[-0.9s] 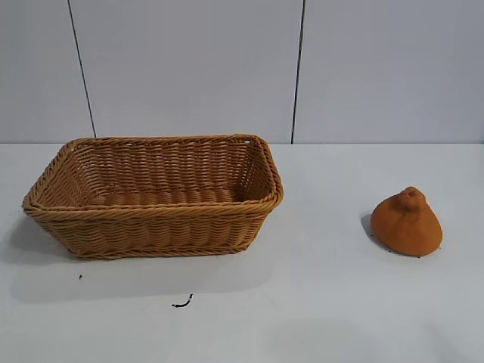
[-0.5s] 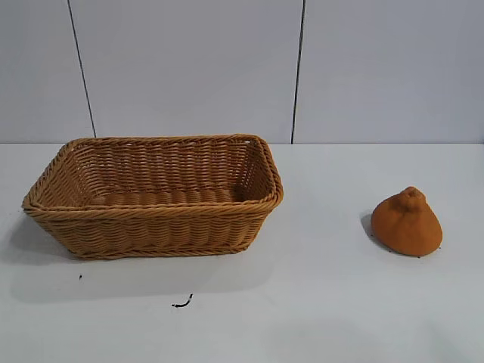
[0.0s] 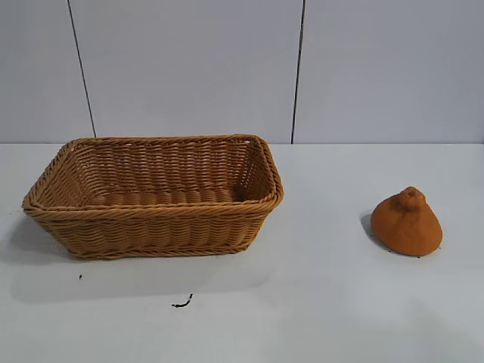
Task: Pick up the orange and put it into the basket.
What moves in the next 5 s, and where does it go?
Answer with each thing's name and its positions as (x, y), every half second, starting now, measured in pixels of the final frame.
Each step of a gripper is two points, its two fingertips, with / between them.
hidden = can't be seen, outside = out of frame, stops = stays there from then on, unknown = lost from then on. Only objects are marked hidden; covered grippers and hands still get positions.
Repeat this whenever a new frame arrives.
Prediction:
orange with knobby top: (407, 223) (407, 223) (407, 223) (407, 221) (410, 213) (414, 178) (408, 88) (269, 80) (179, 145) (186, 166) (193, 187)
black robot gripper: outside outside outside (399, 199)/(464, 199) (403, 207)/(442, 202) (406, 186)/(424, 177) (399, 97)/(417, 90) (262, 93)/(279, 84) (173, 154)/(189, 147) (195, 134)/(233, 127) (218, 113)/(278, 106)

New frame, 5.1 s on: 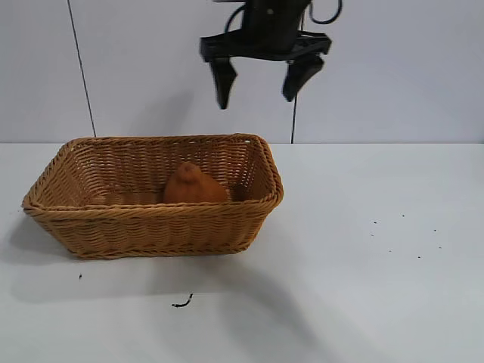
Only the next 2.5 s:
black robot gripper: (223, 108)/(288, 101) (373, 96)/(439, 97) (385, 90)/(454, 95) (465, 118)/(482, 120) outside outside

